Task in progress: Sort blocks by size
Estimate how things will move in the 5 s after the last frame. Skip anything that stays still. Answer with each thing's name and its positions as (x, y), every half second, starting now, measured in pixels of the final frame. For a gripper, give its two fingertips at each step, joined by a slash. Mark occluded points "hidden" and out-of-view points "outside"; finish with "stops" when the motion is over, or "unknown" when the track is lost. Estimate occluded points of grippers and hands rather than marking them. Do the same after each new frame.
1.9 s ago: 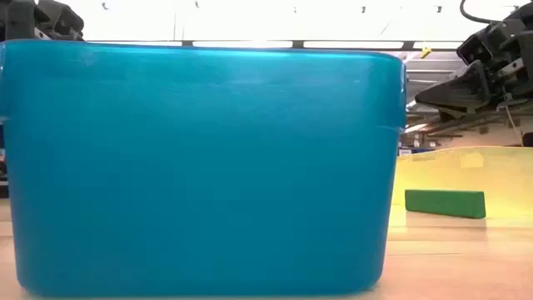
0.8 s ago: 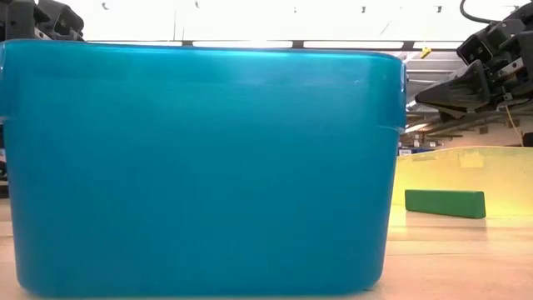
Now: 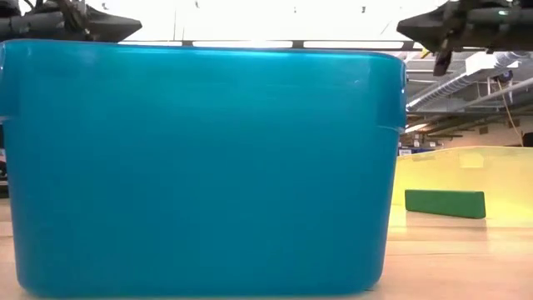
red block: hidden hidden hidden hidden hidden hidden (320, 32) (386, 79) hidden hidden hidden
left gripper: (142, 22)/(142, 27) (172, 2)/(172, 7) (175, 1)/(175, 3) (176, 4)/(176, 8) (176, 6)/(176, 10) (176, 3)/(176, 15) (186, 27)/(185, 49) (191, 54)/(188, 79) (186, 84)/(183, 105) (183, 107)/(174, 120) (189, 131)/(175, 136)
right gripper: (397, 25)/(397, 30) (332, 32)/(332, 37) (320, 88)/(323, 92) (315, 139)/(324, 142) (310, 170)/(322, 170) (313, 155)/(322, 156) (319, 73)/(327, 78) (388, 80)/(388, 81) (427, 125)/(422, 123) (401, 123)/(401, 124) (384, 100)/(386, 105)

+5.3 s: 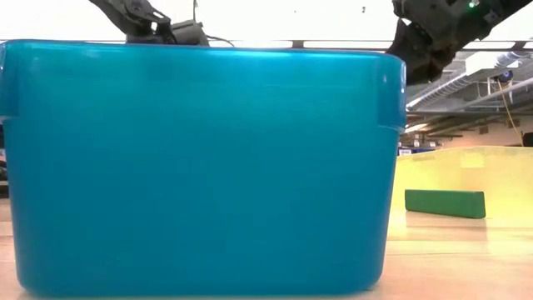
left gripper: (196, 150)/(179, 152) (198, 176)/(183, 176) (204, 190)/(192, 188) (204, 190)/(196, 188) (221, 131)/(212, 135) (231, 60)/(220, 73) (235, 23)/(220, 52) (245, 26)/(225, 67) (224, 27)/(211, 67) (199, 43)/(192, 77) (199, 52)/(191, 84)
right gripper: (380, 83)/(383, 90) (371, 72)/(376, 82) (371, 72)/(376, 82) (371, 72)/(376, 82) (367, 64)/(372, 75) (360, 55)/(365, 69) (356, 44)/(361, 62) (357, 38)/(360, 57) (342, 64)/(348, 79) (299, 122)/(311, 129) (266, 165)/(281, 164)

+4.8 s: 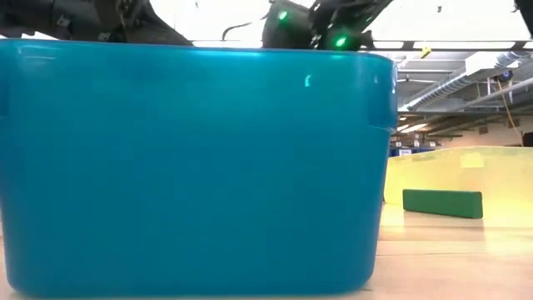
left gripper: (200, 52)/(192, 83) (197, 54)/(189, 85) (194, 56)/(187, 87) (178, 77)/(171, 102) (152, 111)/(144, 126) (147, 150)/(136, 155) (159, 185)/(149, 183) (164, 187)/(157, 186) (227, 168)/(219, 169) (335, 109)/(326, 117) (384, 62)/(373, 74)
right gripper: (266, 163)/(283, 163) (265, 168)/(279, 167) (263, 173)/(275, 172) (244, 129)/(264, 139) (212, 54)/(248, 81) (194, 9)/(223, 52) (190, 3)/(207, 48) outside outside outside outside

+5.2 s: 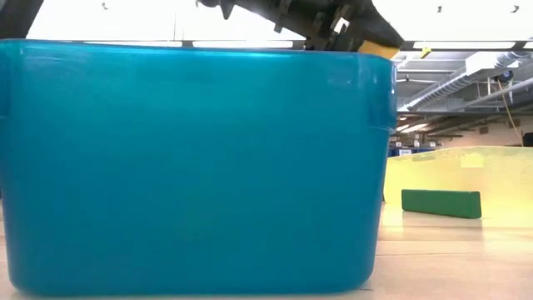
orange block: (379, 50) (394, 58) hidden hidden hidden hidden hidden hidden hidden hidden hidden
left gripper: (403, 43)/(391, 57) (416, 52)/(404, 67) (398, 57)/(383, 75) (380, 61)/(362, 83) (311, 41)/(299, 66) (208, 4)/(208, 32) (207, 1)/(208, 30) (205, 0)/(206, 27) stops
right gripper: outside outside outside outside outside (498, 79)/(450, 103) outside outside outside outside (402, 51)/(402, 50)

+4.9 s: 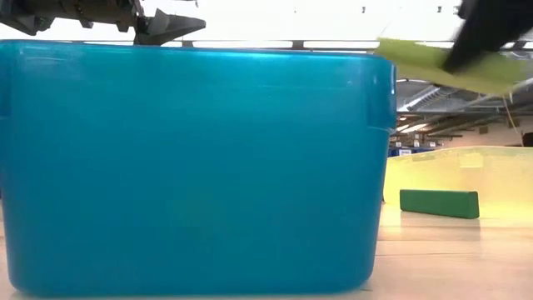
long lime green block: (450, 67) (292, 6) hidden hidden hidden hidden hidden hidden hidden hidden hidden
small blue block: hidden hidden hidden hidden hidden hidden hidden hidden (401, 101) (419, 132) (453, 189)
left gripper: (205, 0)/(206, 24) (205, 0)/(206, 24) (202, 5)/(204, 32) (180, 63)/(176, 90) (140, 139)/(132, 150) (110, 172)/(102, 173) (156, 154)/(148, 156) (201, 135)/(194, 139) (357, 91)/(345, 101) (412, 88)/(394, 101) (390, 80)/(368, 96)
right gripper: (446, 68)/(450, 65) (281, 4)/(268, 7) outside (383, 3)/(384, 13) (385, 25)/(393, 46) (385, 29)/(392, 46) (390, 21)/(397, 38) (395, 13)/(401, 30) (402, 3)/(408, 15) (407, 0)/(412, 8) (408, 0)/(413, 5)

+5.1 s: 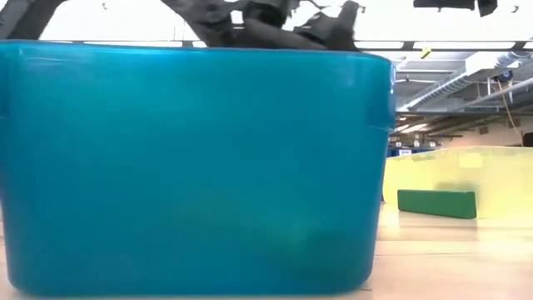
long dark green block: (437, 203) (437, 203) (437, 203) (437, 203) (437, 203) (437, 203) (431, 203) (423, 200) (317, 91) (223, 0) hidden
left gripper: (387, 79)/(365, 96) (251, 32)/(248, 51) (205, 31)/(208, 50) (204, 32)/(206, 51) (204, 31)/(206, 50) (204, 30)/(206, 48) (204, 30)/(205, 47) (204, 29)/(205, 47) (204, 29)/(205, 47) (199, 46)/(198, 64) (193, 65)/(190, 83)
right gripper: (408, 0)/(413, 4) (388, 13)/(392, 33) (399, 65)/(399, 79) (452, 128)/(446, 124) (462, 175)/(455, 169) (469, 219)/(463, 210) (447, 217)/(447, 209) (424, 210)/(430, 204) (325, 95)/(331, 98) (239, 0)/(251, 23) (242, 0)/(261, 35)

